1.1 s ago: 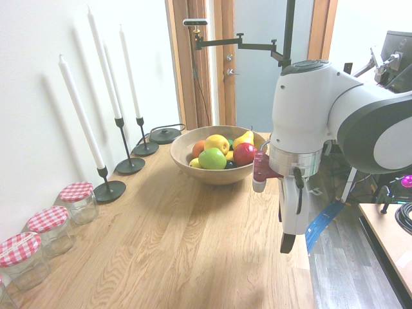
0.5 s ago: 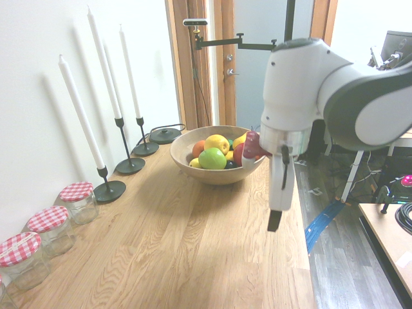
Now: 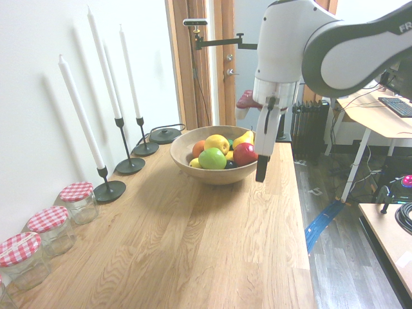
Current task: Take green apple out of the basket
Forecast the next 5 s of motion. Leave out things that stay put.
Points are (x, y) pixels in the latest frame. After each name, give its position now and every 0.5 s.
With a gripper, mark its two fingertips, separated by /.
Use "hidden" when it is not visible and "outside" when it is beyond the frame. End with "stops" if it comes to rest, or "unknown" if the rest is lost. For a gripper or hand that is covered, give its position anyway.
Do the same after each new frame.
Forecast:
green apple: (212, 160) (212, 160) (212, 160) (212, 160) (212, 160) (211, 158) (208, 145) (203, 127) (192, 118) (169, 157) (162, 200)
gripper: (264, 158)/(259, 175) (252, 138)/(245, 152) (229, 132)/(222, 146) (214, 142)/(205, 156) (219, 153)/(211, 167) (221, 155)/(213, 168) (221, 156)/(215, 167) (219, 136)/(214, 145) (203, 118)/(197, 128) (180, 158)/(174, 174) (176, 196)/(169, 215)

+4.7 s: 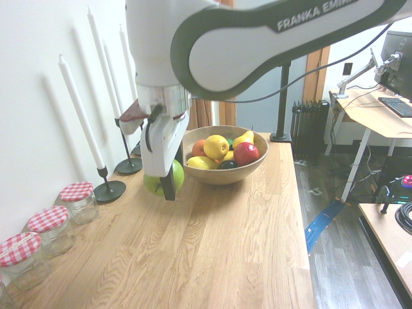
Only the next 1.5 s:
green apple: (164, 177) (160, 216) (166, 244) (169, 253)
gripper: (178, 173)/(171, 191) (174, 211)/(166, 230) (178, 239)/(169, 260) (182, 247)/(173, 269)

